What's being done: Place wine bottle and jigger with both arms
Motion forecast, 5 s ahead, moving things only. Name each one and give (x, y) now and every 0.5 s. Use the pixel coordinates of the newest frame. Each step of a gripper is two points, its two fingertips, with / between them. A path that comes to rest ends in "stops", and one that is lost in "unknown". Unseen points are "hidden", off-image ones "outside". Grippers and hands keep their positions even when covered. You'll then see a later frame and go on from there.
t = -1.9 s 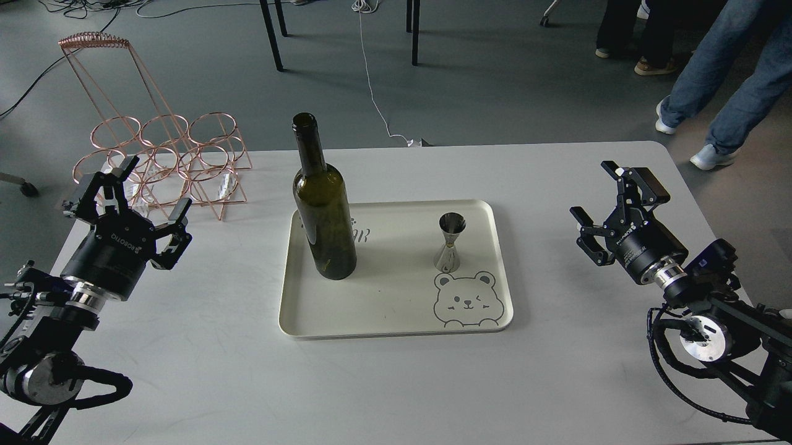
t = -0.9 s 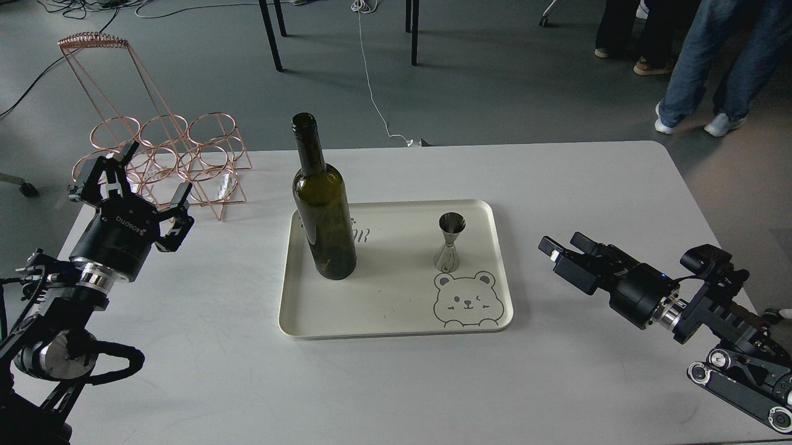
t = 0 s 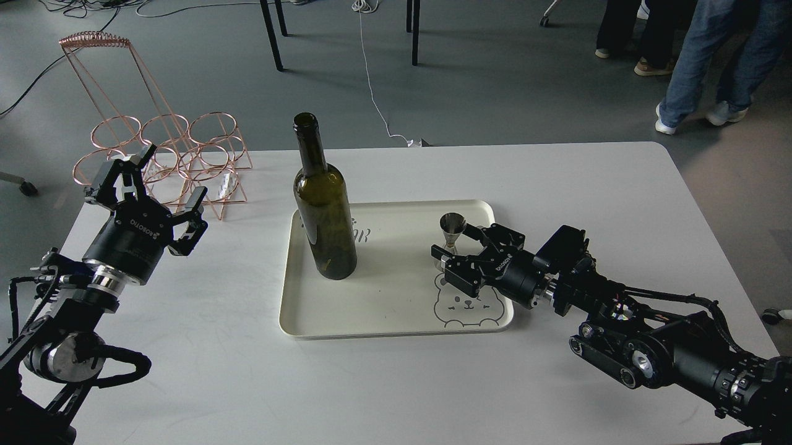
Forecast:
steel jigger: (449, 242) (449, 242) (464, 203) (562, 220) (621, 231) (625, 236) stops
robot's left gripper: (151, 147)/(199, 186) (151, 147)/(199, 185) (149, 147)/(198, 185) (147, 145)/(196, 183) (150, 146)/(199, 184) (151, 145)/(200, 183) (152, 145)/(201, 183) (151, 147)/(200, 185) (65, 121)/(127, 160) (121, 87)/(161, 131) (262, 170)/(227, 149)
robot's right gripper: (435, 250)/(460, 230) (438, 241)/(444, 236) (450, 206)/(457, 202) (584, 185)/(593, 183) (608, 225)/(617, 223) (611, 228)/(636, 225) (635, 240)/(677, 231) (670, 237)/(704, 240) (649, 64)/(624, 113) (599, 108)/(563, 154) (591, 131)/(557, 176)

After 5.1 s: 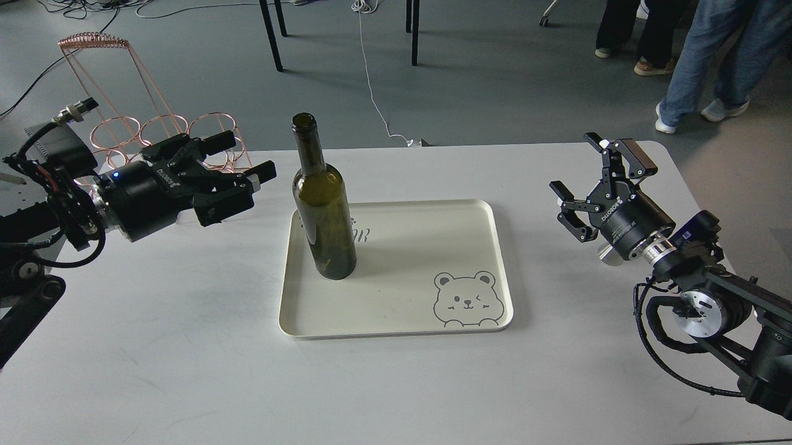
dark green wine bottle: (323, 208) (323, 208) (323, 208) (294, 167) (255, 112) (206, 64) (174, 78) (164, 83) (167, 91) (170, 97) (178, 109)
robot's left gripper: (270, 166)/(233, 139) (314, 158)/(277, 123) (328, 156)/(298, 126) (334, 145)/(326, 138) (328, 78)/(321, 71) outside outside outside outside (151, 5)/(140, 2) (162, 20)/(150, 16)
robot's right gripper: (590, 134)/(556, 178) (587, 139)/(554, 183) (588, 140)/(555, 184) (589, 145)/(557, 188) (590, 146)/(558, 189) (585, 149)/(554, 192) (586, 153)/(555, 195) stops

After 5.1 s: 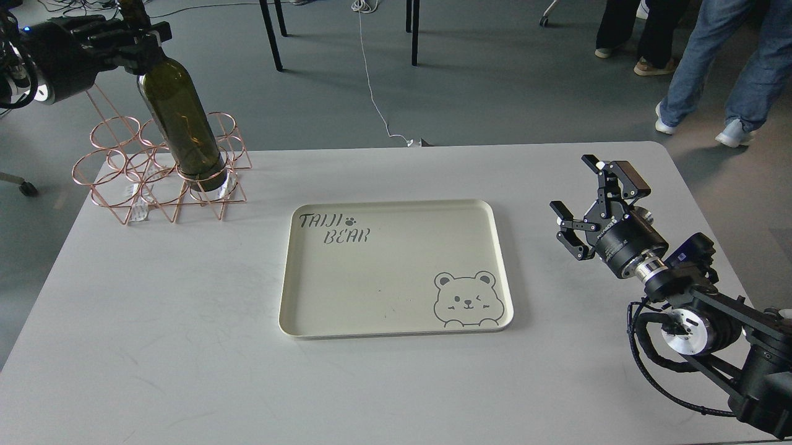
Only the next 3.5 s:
dark green wine bottle: (179, 112) (188, 122) (192, 133) (191, 139) stops
robot's left gripper: (166, 26)/(154, 22) (177, 42)/(164, 37) (181, 58)/(167, 53) (182, 66)/(164, 60) (191, 63)/(145, 48) outside outside (239, 114)/(275, 158)
robot's right gripper: (588, 156)/(556, 198) (588, 157)/(557, 199) (587, 159)/(556, 201) (587, 161)/(556, 203) (587, 164)/(556, 206) (586, 152)/(552, 193) (578, 151)/(543, 192) (574, 162)/(540, 203)

